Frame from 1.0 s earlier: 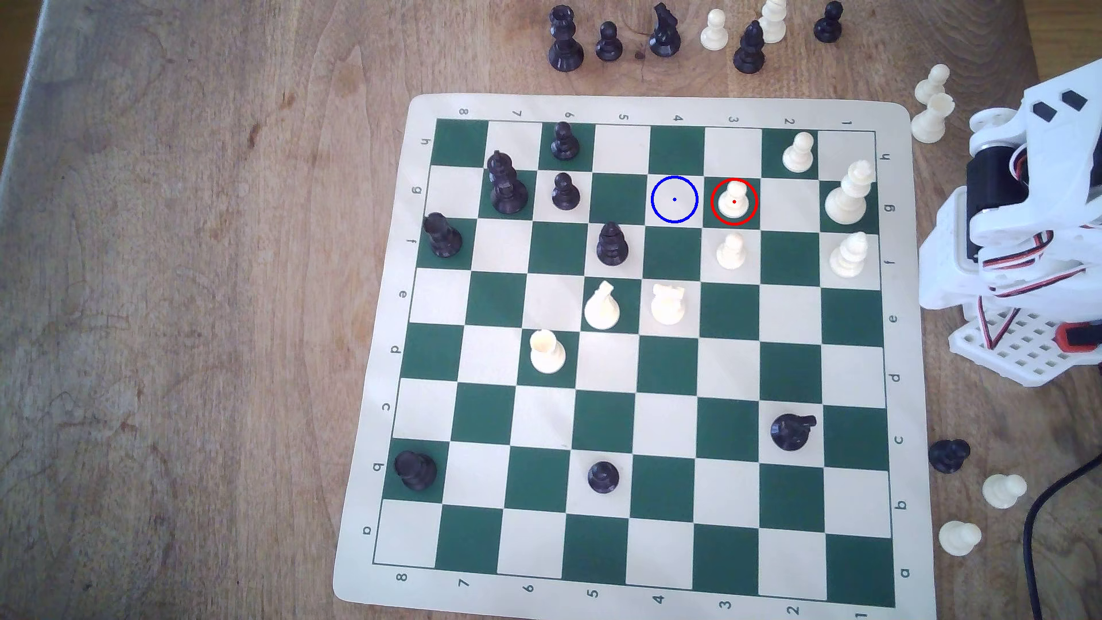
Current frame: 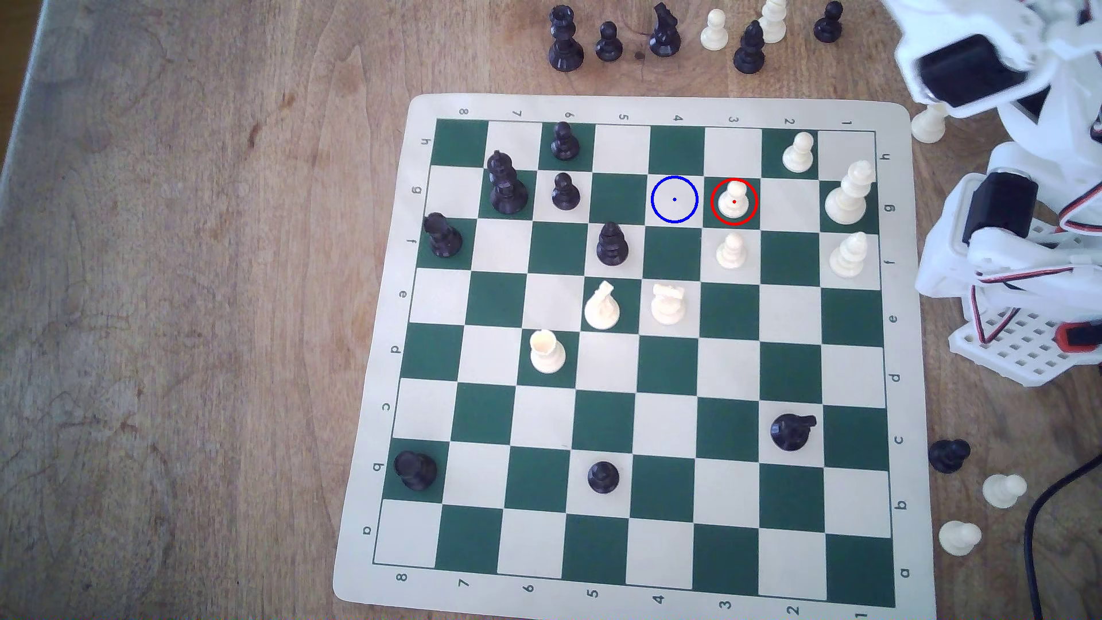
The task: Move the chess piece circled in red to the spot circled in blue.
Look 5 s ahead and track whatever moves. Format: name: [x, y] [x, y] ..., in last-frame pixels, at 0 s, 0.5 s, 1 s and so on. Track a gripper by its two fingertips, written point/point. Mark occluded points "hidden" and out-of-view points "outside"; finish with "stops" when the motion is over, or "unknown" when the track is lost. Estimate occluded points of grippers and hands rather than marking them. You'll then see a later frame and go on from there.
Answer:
white pawn: [733, 200] [733, 200] [733, 200] [733, 200] [733, 200] [733, 200] [733, 200] [733, 200] [723, 185] [696, 190] [680, 199]
gripper: outside [766, 84]/[766, 84] [755, 157]/[755, 157] [750, 184]/[762, 165] [731, 191]/[743, 171] [724, 198]/[735, 178] [722, 207]/[729, 193] [719, 207]/[723, 199] [726, 197]/[730, 188] [688, 205]/[690, 196] [663, 206]/[665, 197]

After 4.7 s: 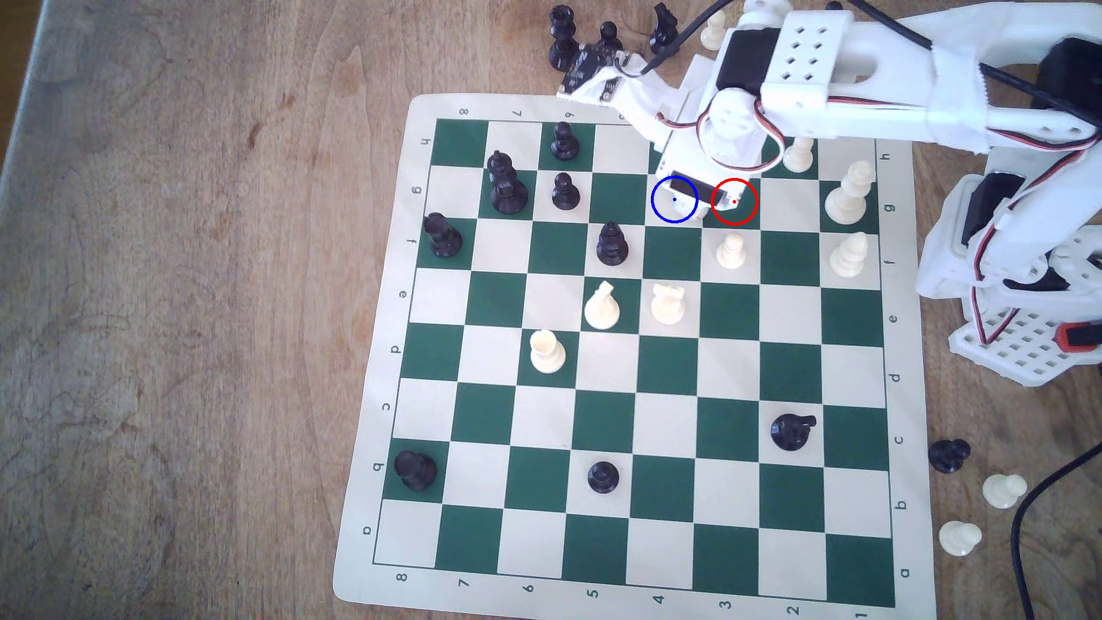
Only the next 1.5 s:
gripper: [682, 211]/[684, 202] [667, 210]/[669, 201] [659, 206]/[661, 197] [660, 203]/[667, 176]

